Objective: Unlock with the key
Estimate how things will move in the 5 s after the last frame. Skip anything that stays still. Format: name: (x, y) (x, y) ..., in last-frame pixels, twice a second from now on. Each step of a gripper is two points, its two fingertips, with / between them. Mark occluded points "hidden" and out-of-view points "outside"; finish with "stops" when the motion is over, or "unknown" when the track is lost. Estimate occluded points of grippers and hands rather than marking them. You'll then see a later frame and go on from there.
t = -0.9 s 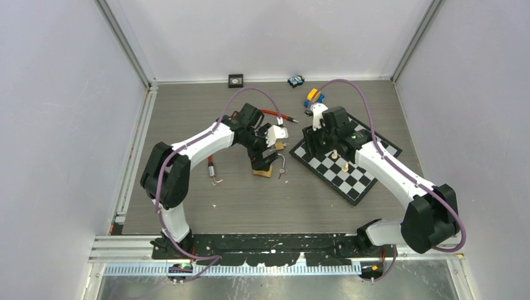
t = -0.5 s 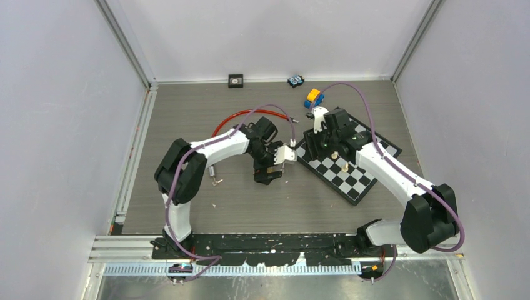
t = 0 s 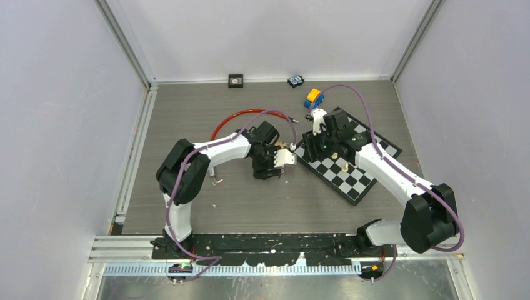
large brass padlock: hidden (256, 170) (254, 169) (256, 170) (260, 174) (262, 176) (263, 176) stops
robot's left gripper: (266, 165)/(266, 178) (257, 165)/(262, 175) (253, 166)/(263, 174) (255, 168)/(267, 173) (256, 173)/(269, 175) (258, 178)/(271, 179) (258, 177)/(272, 177) (261, 177)/(275, 174) (263, 178)/(278, 175) (260, 177)/(275, 174) (257, 174)/(273, 172)
robot's right gripper: (305, 156)/(315, 151) (299, 160)/(309, 156) (285, 170)/(293, 166) (284, 170)/(288, 168) (283, 170)/(285, 169) (285, 173)/(286, 173) (286, 174)/(286, 174) (285, 175)/(286, 175) (285, 175)/(286, 175) (286, 176)/(288, 176) (283, 178)/(290, 176)

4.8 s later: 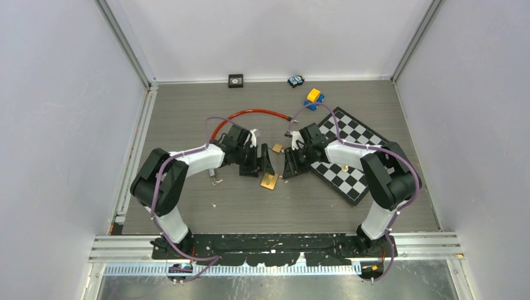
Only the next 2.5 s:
robot's left gripper: (259, 175)/(274, 173) (253, 171)/(270, 171) (245, 146)/(263, 155) (199, 127)/(222, 136) (184, 128)/(209, 136) (182, 129)/(207, 136)
robot's right gripper: (284, 177)/(289, 176) (287, 177)/(294, 174) (288, 165)/(303, 156) (307, 138)/(326, 130) (318, 128)/(339, 121) (322, 128)/(344, 123)

